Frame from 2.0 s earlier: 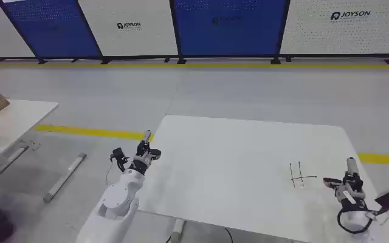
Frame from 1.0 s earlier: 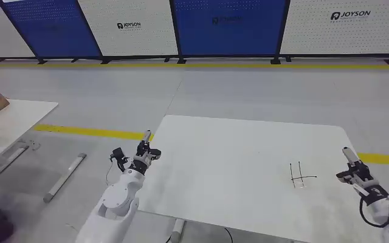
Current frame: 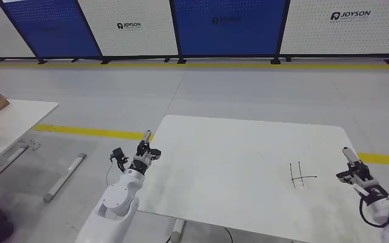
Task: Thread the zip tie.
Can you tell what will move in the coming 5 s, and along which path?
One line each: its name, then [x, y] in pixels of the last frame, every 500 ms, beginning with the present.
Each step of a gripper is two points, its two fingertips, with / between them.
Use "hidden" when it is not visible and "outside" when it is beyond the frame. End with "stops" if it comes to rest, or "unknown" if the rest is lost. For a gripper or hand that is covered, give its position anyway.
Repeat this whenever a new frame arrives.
robot's right gripper: [345, 148]/[342, 172] [336, 146]/[341, 166] [320, 150]/[332, 167] [317, 153]/[324, 166] [315, 155]/[319, 172] [318, 158]/[321, 172] [312, 160]/[319, 178] [308, 160]/[318, 178] [307, 165]/[317, 182] [306, 169]/[310, 177] [308, 170]/[313, 178]

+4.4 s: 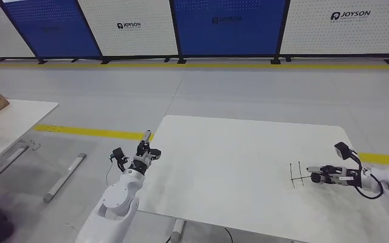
black zip tie: [303, 177] [302, 179] [301, 180] [301, 181] [301, 181] [301, 181] [300, 183] [304, 182] [311, 176] [301, 173] [286, 171]
robot's left gripper: [157, 149]/[149, 129] [157, 149]/[149, 129] [157, 149]/[149, 129] [157, 149]/[149, 129] [157, 149]/[149, 129] [157, 149]/[149, 129] [157, 149]/[149, 129] [157, 149]/[149, 129] [157, 149]/[149, 129] [157, 149]/[149, 129] [164, 145]/[163, 127]
robot's right gripper: [307, 168]/[312, 177] [307, 169]/[312, 178] [312, 175]/[316, 181] [309, 179]/[314, 184] [310, 181]/[312, 183] [308, 179]/[311, 182] [310, 181]/[310, 181] [313, 180]/[313, 180] [321, 175]/[321, 176] [318, 176]/[318, 176] [287, 168]/[287, 168]

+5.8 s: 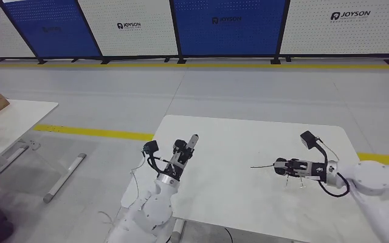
black zip tie: [264, 166] [260, 166] [250, 160] [244, 159] [243, 153] stops
robot's left gripper: [183, 141]/[198, 135] [191, 142]/[208, 137] [199, 149]/[215, 138] [205, 158]/[222, 144] [207, 159]/[223, 143] [214, 162]/[224, 141] [223, 168]/[227, 141] [235, 169]/[231, 136] [240, 171]/[237, 136] [242, 163]/[239, 135] [244, 155]/[244, 155]
robot's right gripper: [273, 165]/[273, 165] [269, 164]/[269, 164] [260, 158]/[260, 158] [253, 156]/[253, 155] [253, 152]/[254, 152] [253, 150]/[254, 149] [249, 151]/[250, 151] stops

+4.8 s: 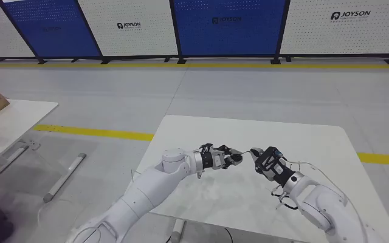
black zip tie: [241, 154] [241, 154] [240, 153] [240, 153] [240, 153] [240, 153] [239, 153] [240, 154] [241, 156] [235, 160] [235, 160]
robot's left gripper: [244, 156]/[243, 151] [244, 155]/[244, 155] [242, 162]/[242, 145] [244, 168]/[241, 136] [245, 152]/[245, 151] [245, 153]/[245, 153] [239, 147]/[239, 147] [240, 157]/[240, 149] [232, 170]/[228, 136] [237, 174]/[232, 138] [240, 181]/[236, 144]
robot's right gripper: [249, 151]/[250, 151] [249, 151]/[250, 151] [249, 151]/[250, 151] [249, 151]/[250, 151] [249, 151]/[250, 151] [249, 152]/[250, 151] [251, 151]/[251, 151] [251, 151]/[252, 151] [250, 155]/[250, 154] [243, 159]/[244, 158] [243, 159]/[244, 158]

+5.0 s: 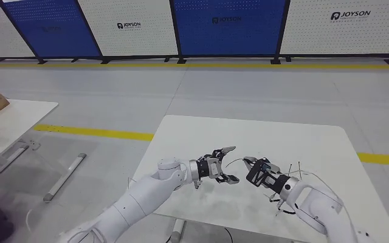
black zip tie: [235, 160] [233, 160] [233, 157] [235, 158] [233, 155] [233, 155] [229, 152] [227, 153] [220, 147] [223, 151] [225, 157]
robot's left gripper: [240, 181]/[236, 144] [240, 163]/[238, 148] [239, 156]/[239, 156] [240, 158]/[240, 157] [237, 155]/[237, 155] [238, 156]/[238, 155] [230, 149]/[230, 148] [227, 148]/[227, 148] [219, 145]/[219, 144] [225, 152]/[226, 152] [226, 155]/[226, 155]
robot's right gripper: [243, 159]/[244, 158] [243, 159]/[244, 158] [243, 159]/[244, 158] [243, 159]/[244, 158] [243, 159]/[244, 158] [238, 169]/[250, 151] [246, 173]/[271, 147] [245, 175]/[270, 150] [245, 175]/[261, 161] [246, 172]/[255, 165] [244, 171]/[250, 170]

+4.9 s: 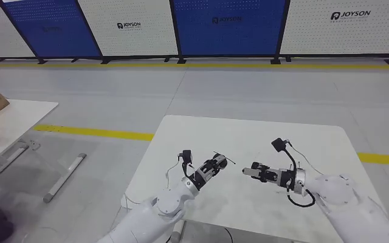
black zip tie: [225, 157] [226, 158] [227, 159] [229, 160] [230, 161] [231, 162] [231, 163] [231, 165] [232, 169] stops
robot's left gripper: [226, 155]/[226, 155] [227, 156]/[227, 156] [226, 159]/[226, 158] [229, 158]/[229, 157] [231, 159]/[231, 159] [232, 160]/[232, 160] [233, 162]/[233, 161] [232, 168]/[230, 157] [234, 176]/[232, 160] [235, 177]/[233, 164] [234, 173]/[232, 160]
robot's right gripper: [244, 171]/[250, 170] [243, 172]/[248, 173] [247, 169]/[246, 174] [245, 168]/[243, 174] [239, 171]/[238, 173] [238, 171]/[238, 172] [239, 172]/[239, 172] [239, 173]/[239, 173] [240, 177]/[240, 177] stops

